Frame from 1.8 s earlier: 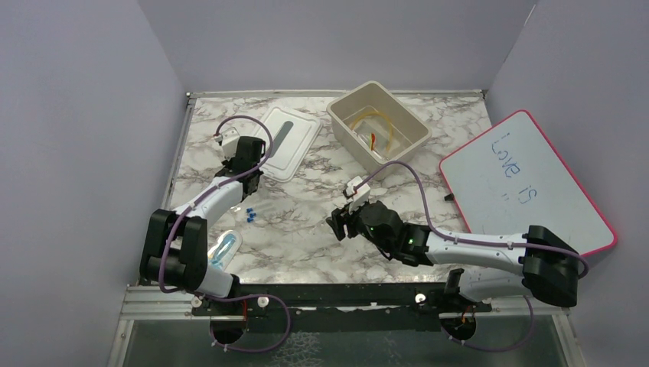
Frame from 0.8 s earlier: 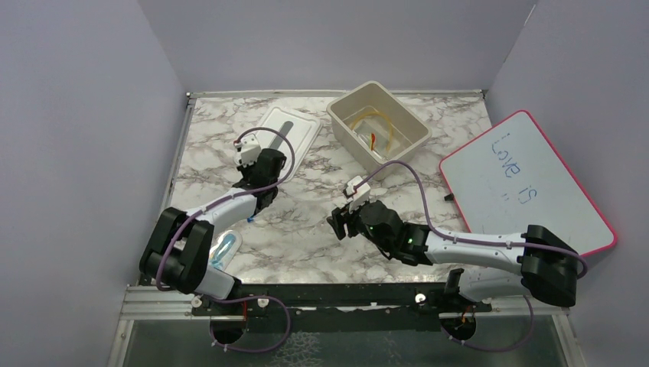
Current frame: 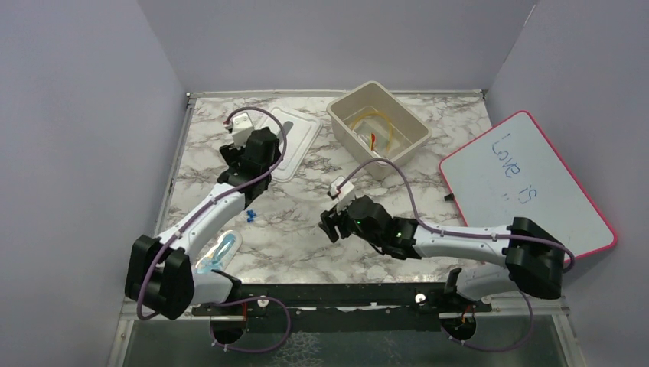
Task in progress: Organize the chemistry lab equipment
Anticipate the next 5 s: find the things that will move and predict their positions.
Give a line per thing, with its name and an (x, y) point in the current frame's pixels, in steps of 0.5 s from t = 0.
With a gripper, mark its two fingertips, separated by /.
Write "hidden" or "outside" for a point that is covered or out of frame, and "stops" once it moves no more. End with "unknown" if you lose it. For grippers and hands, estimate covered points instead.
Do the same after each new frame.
blue-capped test tube: (260, 220) (260, 220) (260, 220) hidden (260, 222) hidden (302, 211) (320, 185) (320, 185) (318, 184) (308, 180)
robot's left gripper: (241, 160)/(267, 148) (218, 132)/(250, 120) (219, 137)/(253, 127) (220, 137)/(253, 128) (219, 137)/(253, 128) (219, 135)/(252, 125) (256, 141)/(286, 136) (302, 177)/(318, 175) (310, 180)/(319, 178) (314, 178)/(317, 178) (290, 173)/(292, 173)
robot's right gripper: (319, 223)/(334, 209) (275, 225)/(283, 213) (259, 225)/(268, 212) (263, 227)/(269, 216) (265, 226)/(266, 221) (291, 234)/(292, 232) (310, 213)/(311, 212) (319, 192)/(321, 191) (318, 190)/(320, 189) (317, 191)/(319, 189) (312, 199)/(328, 188)

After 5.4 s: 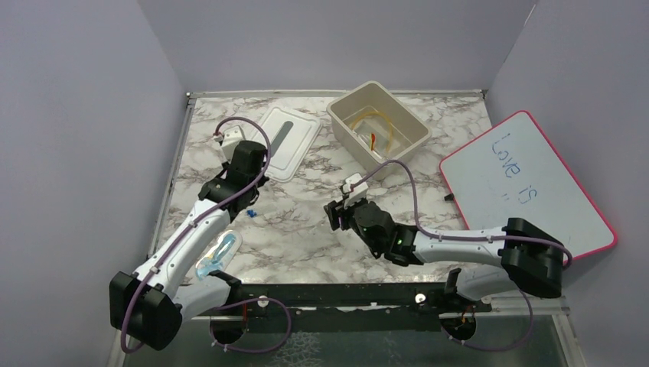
robot's left gripper: (254, 173)/(256, 172) (254, 169)/(255, 168) (252, 176)/(254, 175) (254, 178)/(256, 177) (256, 181)/(258, 180) (254, 181)/(258, 179) (239, 179)/(262, 167) (225, 141)/(253, 127) (218, 141)/(249, 130) stops
robot's right gripper: (325, 205)/(341, 196) (335, 204)/(351, 196) (338, 201)/(354, 194) (339, 202)/(355, 195) (340, 204)/(355, 197) (340, 205)/(355, 197) (324, 208)/(339, 198) (286, 215)/(297, 202) (271, 220)/(282, 208) (271, 225)/(279, 212) (269, 225)/(272, 216)

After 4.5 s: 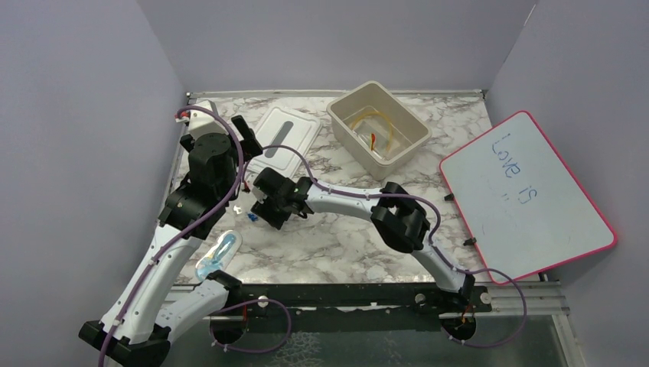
blue-capped test tube: (263, 218) (260, 219) (258, 220) (258, 221) hidden (315, 185) (321, 176) (321, 173) (319, 171) (293, 173) hidden
robot's left gripper: (218, 141)/(250, 130) (219, 141)/(251, 131) (219, 141)/(251, 130) (218, 138)/(250, 127) (219, 138)/(252, 128) (259, 136)/(291, 132) (306, 157)/(321, 158) (310, 162)/(318, 162) (313, 163)/(315, 163) (287, 165)/(289, 165) (267, 177)/(269, 176)
robot's right gripper: (271, 225)/(279, 212) (269, 225)/(272, 216) (266, 227)/(270, 213) (259, 228)/(260, 225) (282, 233)/(282, 231) (311, 199)/(312, 197) (317, 173)/(319, 171) (315, 172)/(318, 170) (313, 174)/(316, 172) (312, 189)/(328, 177) (324, 198)/(340, 189)

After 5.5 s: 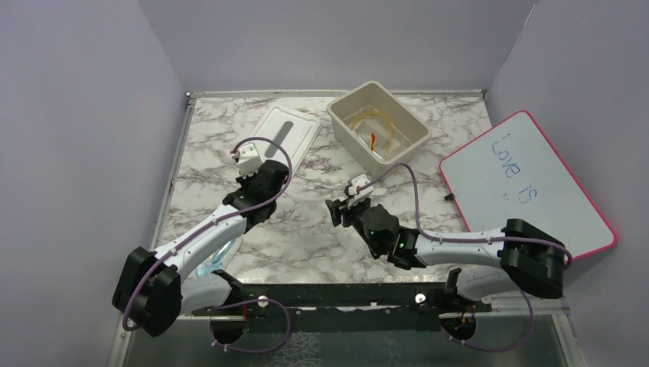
blue-capped test tube: hidden hidden hidden hidden hidden (260, 214) (260, 214) hidden (255, 220) hidden (255, 226)
robot's left gripper: (258, 184)/(260, 183) (254, 184)/(256, 183) (256, 186)/(258, 185) (256, 188)/(259, 186) (246, 174)/(267, 164) (234, 137)/(261, 126) stops
robot's right gripper: (327, 199)/(343, 190) (327, 199)/(344, 191) (328, 200)/(343, 191) (327, 200)/(342, 192) (320, 205)/(335, 195) (278, 221)/(287, 204) (269, 230)/(276, 211) (263, 229)/(268, 209) (263, 234)/(264, 225) (259, 232)/(260, 227) (270, 232)/(270, 230)

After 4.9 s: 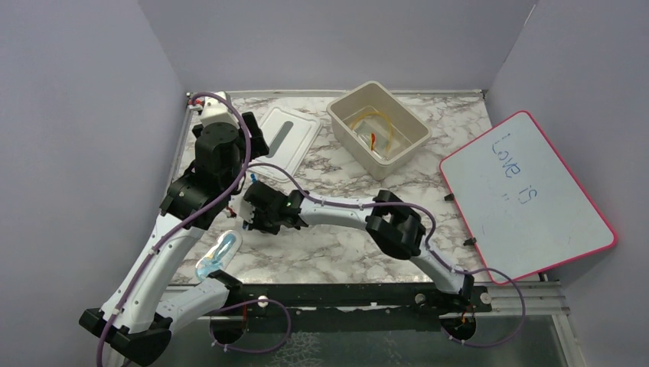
blue-capped test tube: (255, 226) hidden (324, 182) (325, 182) (326, 182) (324, 181) (322, 179) hidden hidden hidden hidden
robot's left gripper: (230, 137)/(260, 130) (247, 144)/(276, 136) (291, 165)/(317, 159) (317, 174)/(327, 172) (319, 173)/(324, 172) (319, 173)/(322, 172) (309, 169)/(311, 168) (266, 173)/(269, 172) (255, 192)/(258, 191) stops
robot's right gripper: (264, 230)/(264, 228) (308, 230)/(308, 229) (324, 197)/(325, 196) (326, 186)/(327, 185) (325, 184)/(327, 183) (321, 184)/(322, 183) (314, 191)/(328, 180) (322, 200)/(337, 190) (326, 200)/(341, 191) stops

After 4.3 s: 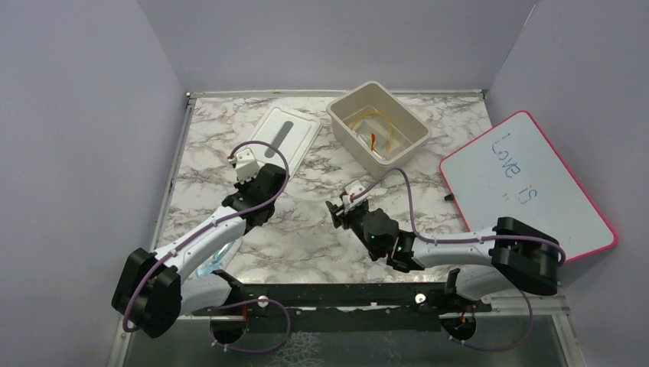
white plastic bin lid: (281, 143) (281, 143) (281, 143) (281, 143) (281, 143) (281, 143) (281, 143) (281, 143) (281, 143) (286, 144) (298, 144)
robot's left gripper: (257, 190)/(259, 189) (255, 191)/(257, 190) (255, 191)/(258, 190) (255, 195)/(259, 193) (250, 196)/(261, 190) (242, 176)/(268, 164) (241, 156)/(268, 145) (212, 154)/(241, 142) (201, 155)/(230, 141) stops
robot's right gripper: (327, 200)/(341, 191) (327, 200)/(342, 191) (329, 200)/(343, 191) (329, 200)/(343, 191) (330, 199)/(344, 190) (332, 200)/(346, 191) (291, 173)/(306, 168) (296, 168)/(312, 163) (289, 159)/(304, 152) (304, 158)/(316, 154) (322, 154)/(331, 150)

